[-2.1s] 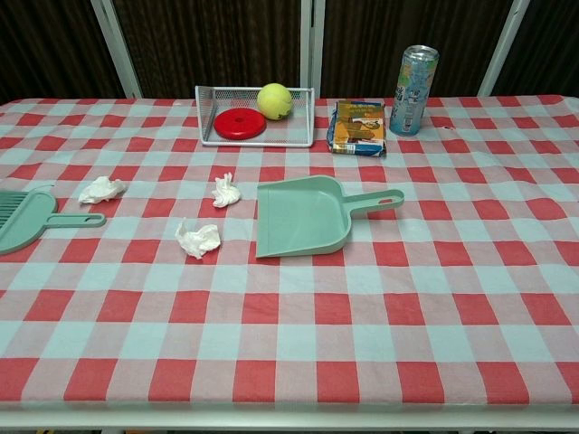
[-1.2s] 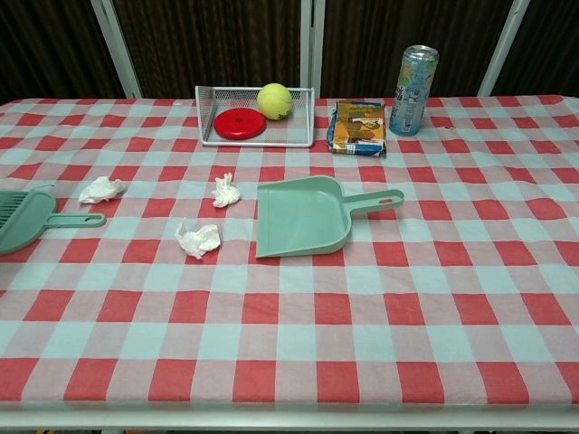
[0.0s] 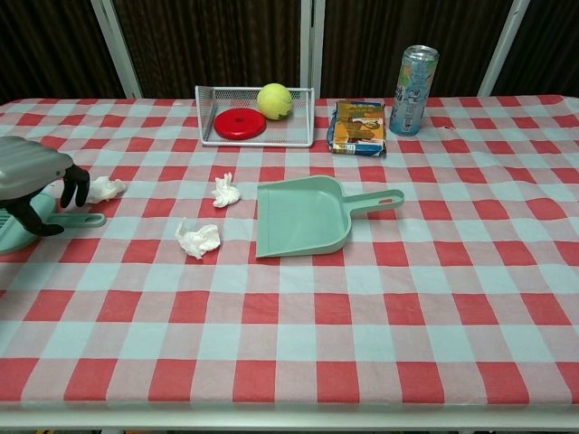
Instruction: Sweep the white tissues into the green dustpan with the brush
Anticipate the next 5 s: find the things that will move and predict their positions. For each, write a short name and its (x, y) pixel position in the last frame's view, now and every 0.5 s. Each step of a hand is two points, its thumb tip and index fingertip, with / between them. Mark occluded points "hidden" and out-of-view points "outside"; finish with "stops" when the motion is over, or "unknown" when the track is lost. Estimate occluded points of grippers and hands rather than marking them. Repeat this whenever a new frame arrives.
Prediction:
green hand brush: (29, 221) (29, 221) (26, 220) (17, 203) (16, 199) (20, 204) (22, 203) (25, 200) (31, 180) (87, 185) (153, 186)
green dustpan: (313, 215) (313, 215) (313, 215) (313, 215) (313, 215) (313, 215) (313, 216) (314, 213) (326, 194) (315, 206) (293, 207)
crumpled white tissue: (102, 190) (102, 190) (102, 190) (102, 190) (102, 190) (102, 190) (102, 190) (102, 190) (102, 190) (114, 189) (164, 191)
left robot hand: (62, 230)/(80, 204) (62, 231)/(78, 212) (62, 227)/(73, 211) (54, 200)/(63, 181) (53, 193)/(62, 173) (56, 200)/(65, 179) (58, 199)/(67, 178) (61, 195)/(70, 174) (67, 171)/(74, 151) (122, 169)/(127, 151) (185, 168)/(189, 151)
right robot hand: outside outside outside (570, 181)/(525, 122) (492, 194)/(456, 146) (386, 212)/(362, 181) (372, 212)/(356, 190) (370, 208)/(356, 189) (383, 191)/(369, 172) (371, 201)/(358, 182) (348, 203)/(336, 184)

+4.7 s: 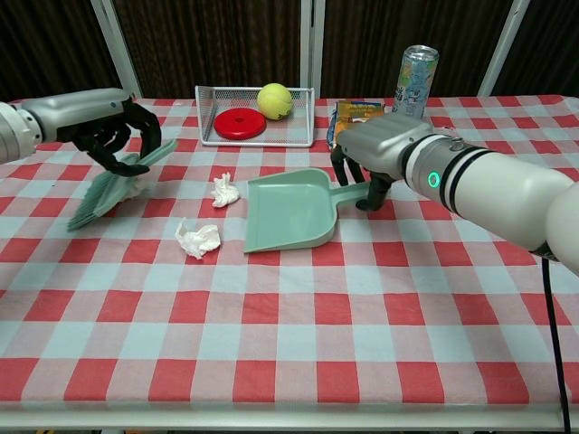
green hand brush: (114, 185) (179, 186) (226, 179) (167, 183) (175, 199) (233, 192) (263, 181) (212, 165) (151, 178) (141, 196) (141, 195)
green dustpan: (301, 209) (288, 205) (277, 207) (281, 212) (277, 220) (266, 225) (263, 223) (269, 220) stops
crumpled white tissue: (126, 189) (190, 192) (230, 199) (230, 203) (223, 209) (238, 213) (263, 213) (264, 207) stops
crumpled white tissue: (225, 191) (227, 191) (245, 204) (245, 211) (239, 218) (252, 222) (279, 222) stops
crumpled white tissue: (197, 240) (196, 240) (209, 238) (190, 241) (183, 241) (227, 243) (253, 241) (260, 236) stops
left robot hand: (148, 169)/(152, 152) (209, 168)/(213, 150) (255, 156)/(258, 141) (192, 157)/(195, 143) (200, 175)/(198, 159) (260, 166)/(256, 151) (289, 157)/(283, 143) (237, 140)/(235, 126) (182, 159)/(183, 143) (163, 165)/(179, 141) (68, 136)/(72, 68)
right robot hand: (356, 205)/(344, 186) (343, 201)/(331, 183) (331, 203)/(319, 184) (337, 205)/(324, 187) (333, 211)/(318, 193) (322, 218)/(308, 199) (320, 219)/(307, 199) (327, 220)/(314, 199) (342, 222)/(306, 168) (422, 192)/(378, 125) (574, 164)/(551, 105)

